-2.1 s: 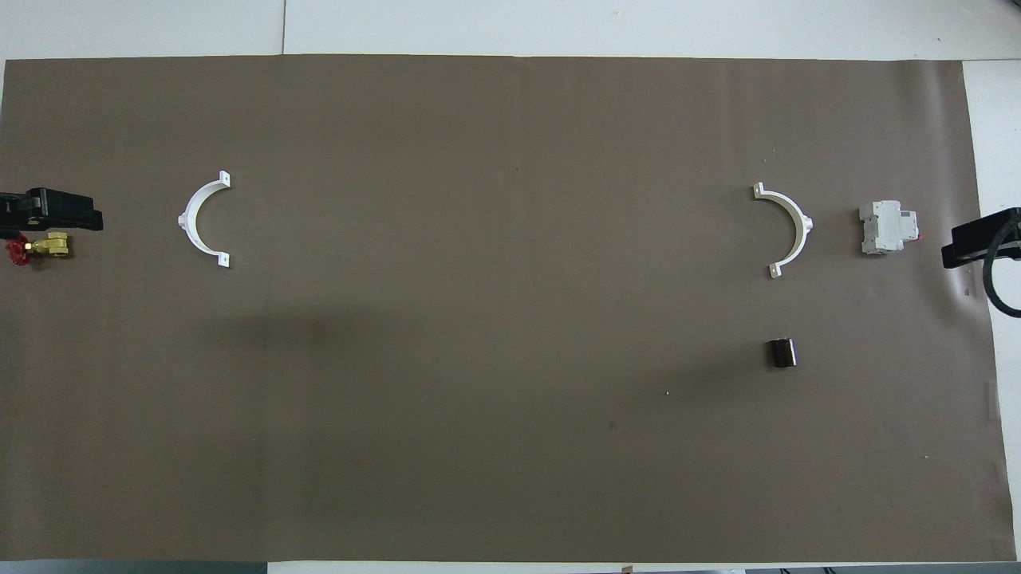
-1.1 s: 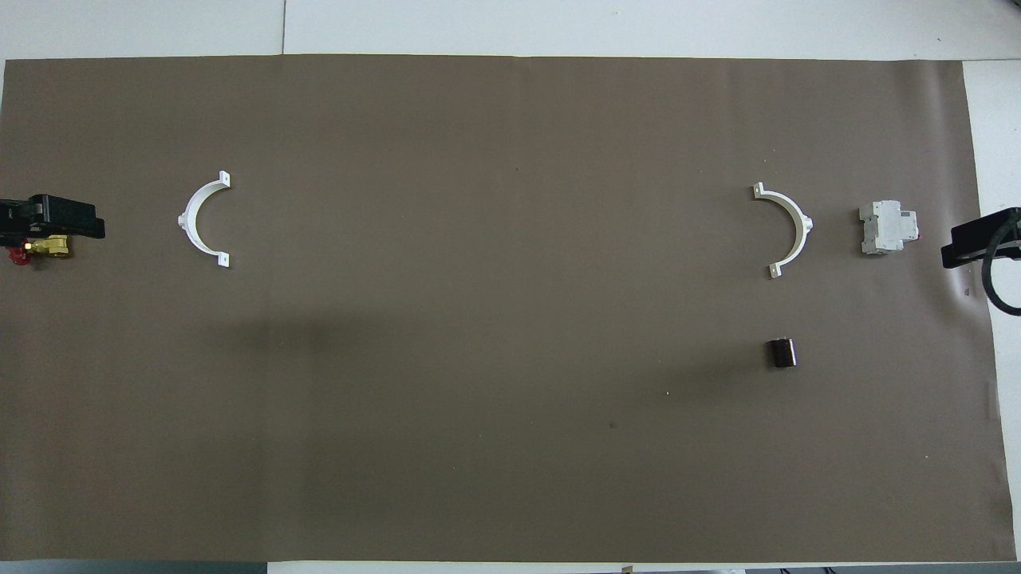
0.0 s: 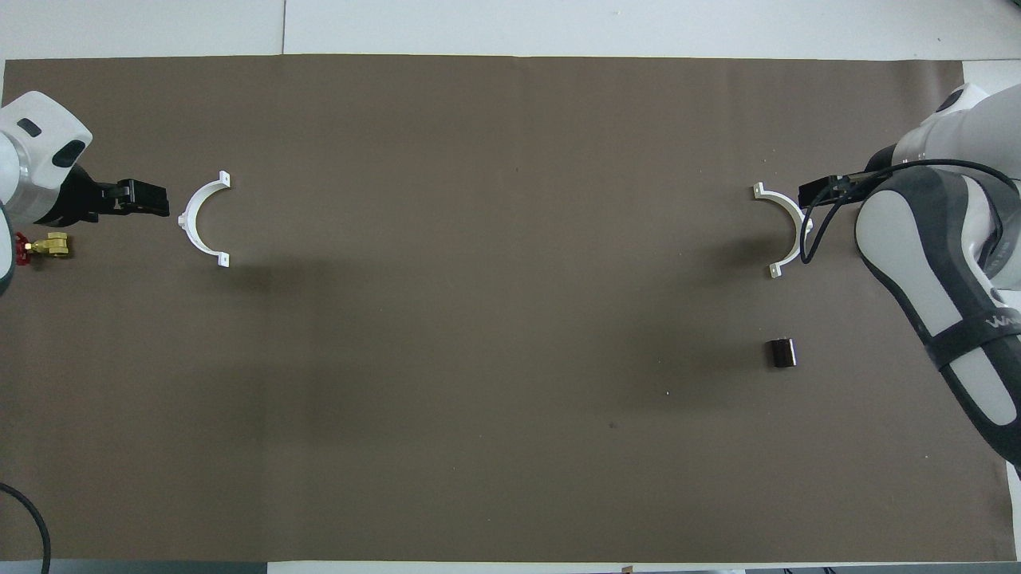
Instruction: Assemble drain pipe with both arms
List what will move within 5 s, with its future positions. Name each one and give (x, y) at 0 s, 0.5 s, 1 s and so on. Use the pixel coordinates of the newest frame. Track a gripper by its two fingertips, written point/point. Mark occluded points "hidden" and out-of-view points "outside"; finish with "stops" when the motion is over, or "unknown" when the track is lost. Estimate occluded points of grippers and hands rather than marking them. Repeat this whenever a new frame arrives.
white half-ring pipe clamp: (204, 218) (204, 218) (204, 218) (204, 218) (202, 215) (200, 211) (189, 200) (186, 197) (200, 190) (269, 188) (351, 201)
white half-ring pipe clamp: (783, 230) (783, 230) (783, 230) (783, 230) (783, 229) (759, 222) (628, 208) (522, 237) (493, 252) stops
robot's left gripper: (160, 206)/(93, 212) (188, 204)/(127, 210) (210, 209)/(154, 214) (209, 213)/(161, 218) (189, 215)/(174, 217) (185, 212)/(173, 214) (166, 201)/(153, 202) (162, 200)/(149, 201) (178, 190)/(164, 191) (248, 188)/(235, 189) (330, 200)/(317, 201)
robot's right gripper: (866, 193)/(805, 199) (847, 201)/(794, 210) (826, 213)/(785, 221) (820, 218)/(786, 224) (812, 221)/(789, 226) (793, 209)/(781, 212) (643, 206)/(630, 207) (534, 234)/(521, 233) (515, 252)/(503, 252) (516, 254)/(503, 255) (596, 199)/(537, 196)

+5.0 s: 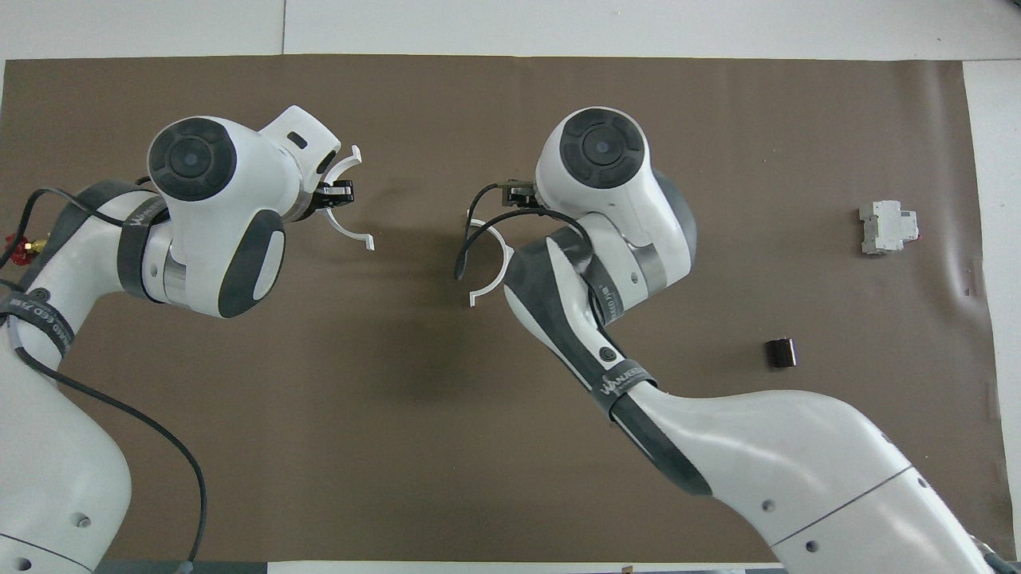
white half-ring pipe clamp: (346, 199) (407, 229) (428, 243) (438, 250) (445, 255) stops
robot's left gripper: (325, 198)/(312, 199) (392, 229)/(380, 229) (414, 241)/(402, 241) (425, 246)/(413, 245) (434, 251)/(421, 251) (435, 251)/(423, 250) (453, 250)/(408, 247) (385, 204)/(325, 210) (281, 187)/(218, 197) (155, 189)/(80, 198) (73, 212)/outside
robot's right gripper: (585, 203)/(527, 200) (814, 176)/(740, 172) (972, 214)/(884, 212) outside/(930, 248) outside/(936, 255) outside/(934, 252) outside/(932, 255) outside/(934, 256) outside/(931, 249) stops

